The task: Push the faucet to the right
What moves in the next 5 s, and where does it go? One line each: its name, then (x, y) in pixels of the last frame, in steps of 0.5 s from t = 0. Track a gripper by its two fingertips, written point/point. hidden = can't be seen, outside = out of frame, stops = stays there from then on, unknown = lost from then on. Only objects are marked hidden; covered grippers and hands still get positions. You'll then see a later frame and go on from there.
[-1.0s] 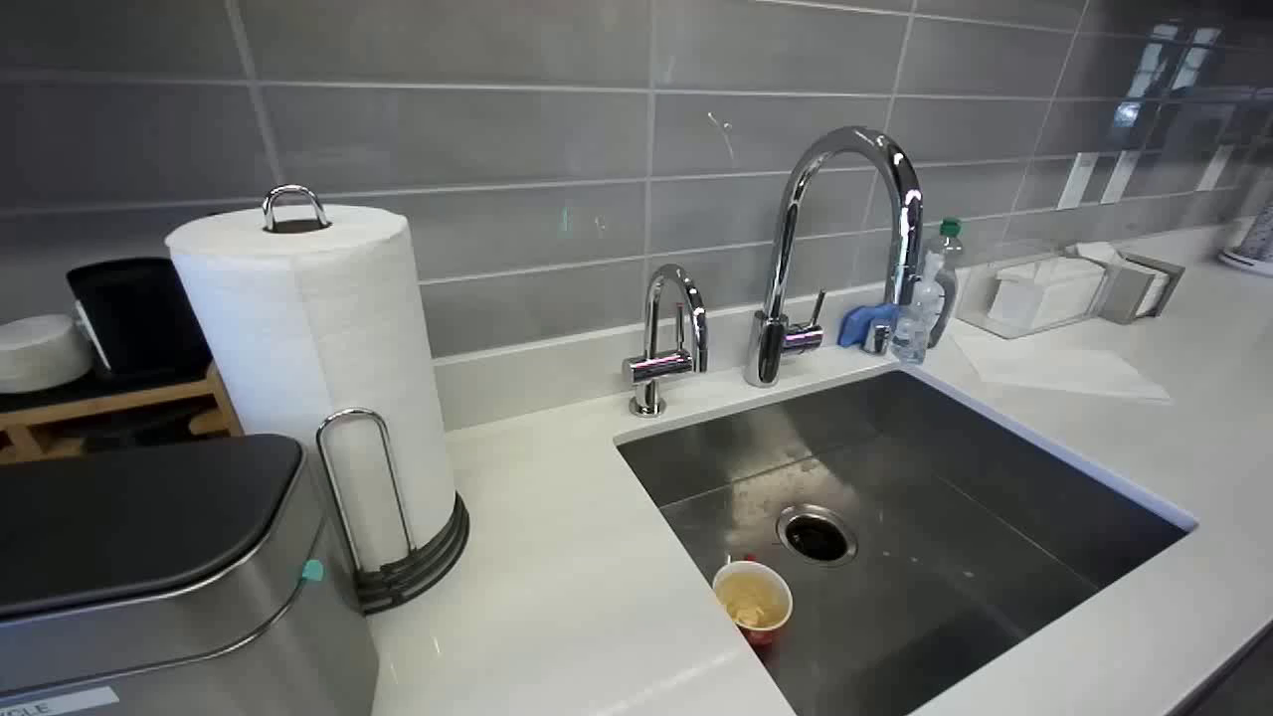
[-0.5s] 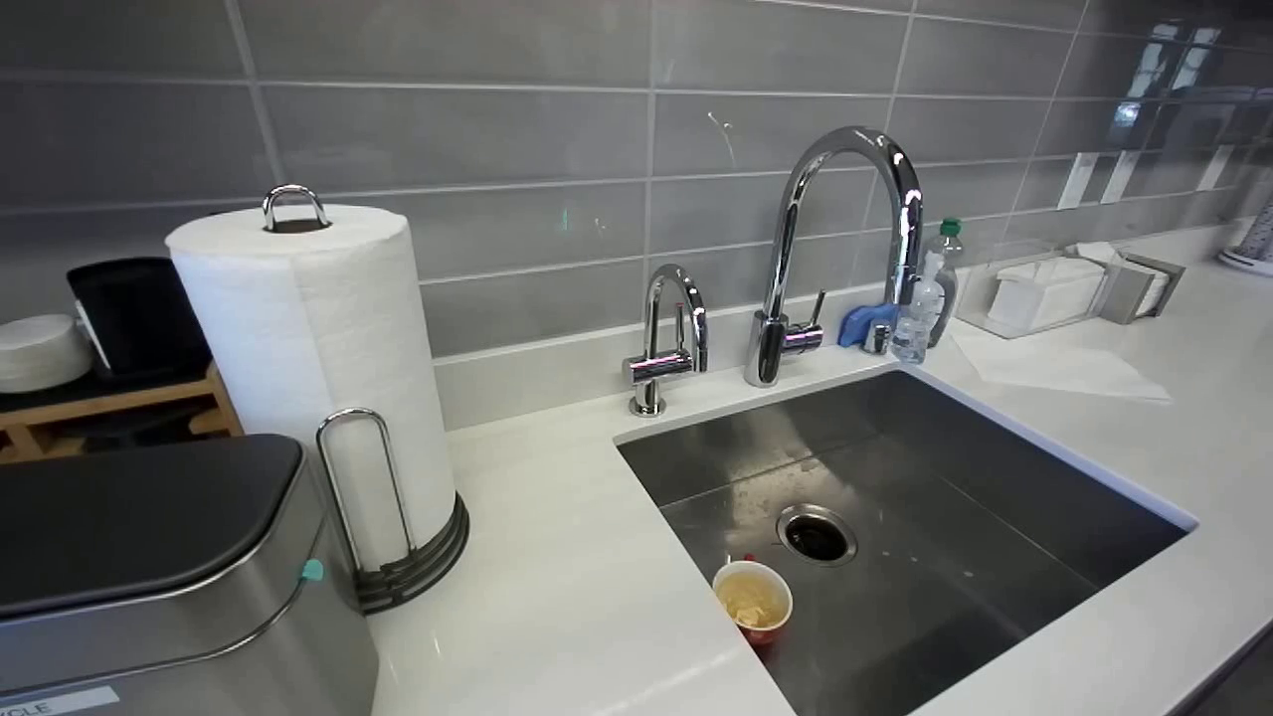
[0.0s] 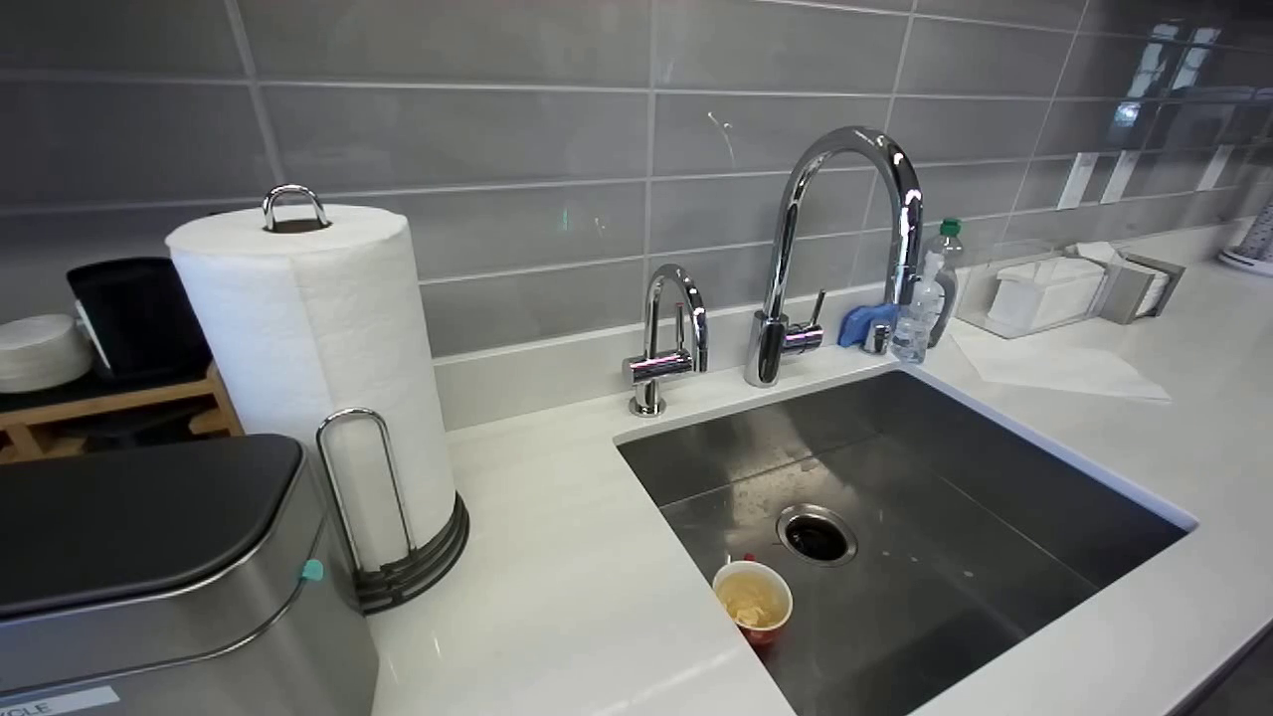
gripper: outside outside outside outside outside outside (1219, 336)/(1118, 354) (1016, 251)/(930, 242) (979, 243)/(897, 231) (898, 224)/(828, 208) (859, 215)/(829, 210)

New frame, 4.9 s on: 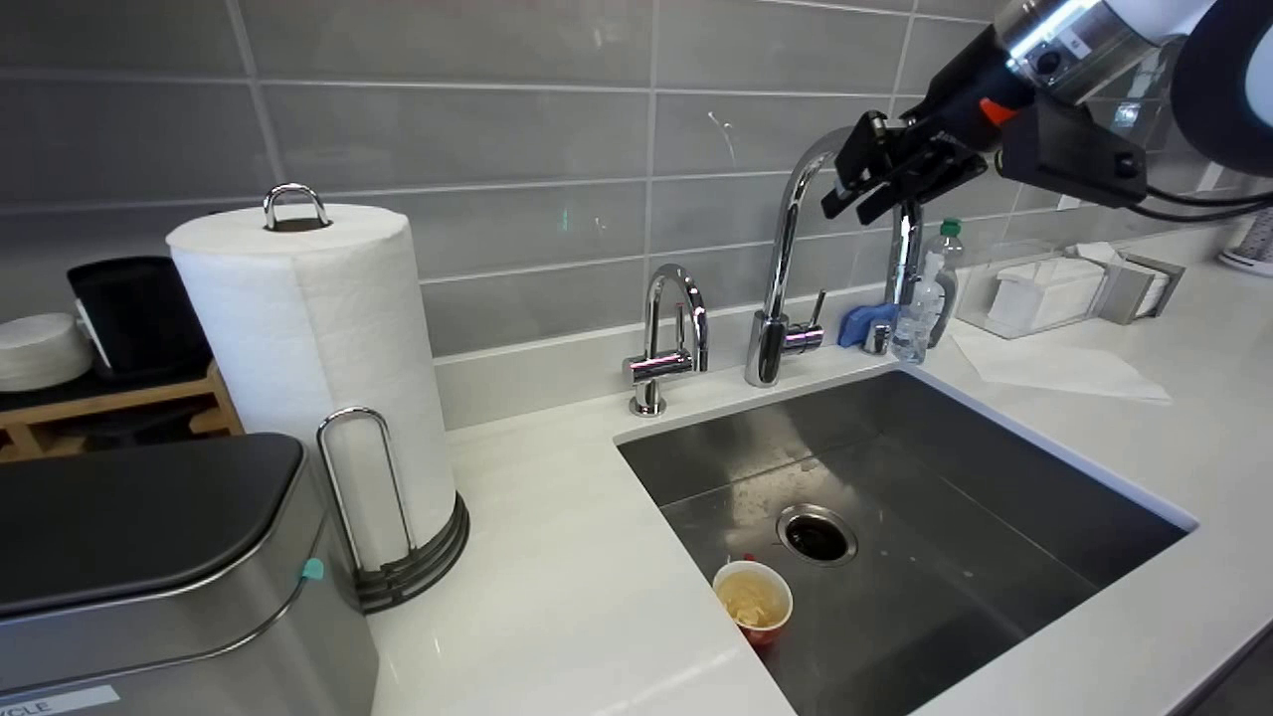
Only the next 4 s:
tall chrome gooseneck faucet: (831, 239) (840, 237) (848, 235) stops
gripper: (859, 219)/(823, 213) (870, 195)/(869, 195) (881, 202)/(881, 202) (881, 202)/(880, 202) (861, 247)/(861, 247) (807, 368)/(807, 368) (808, 323)/(804, 322) (1004, 238)/(976, 230) (1106, 176)/(1074, 156)

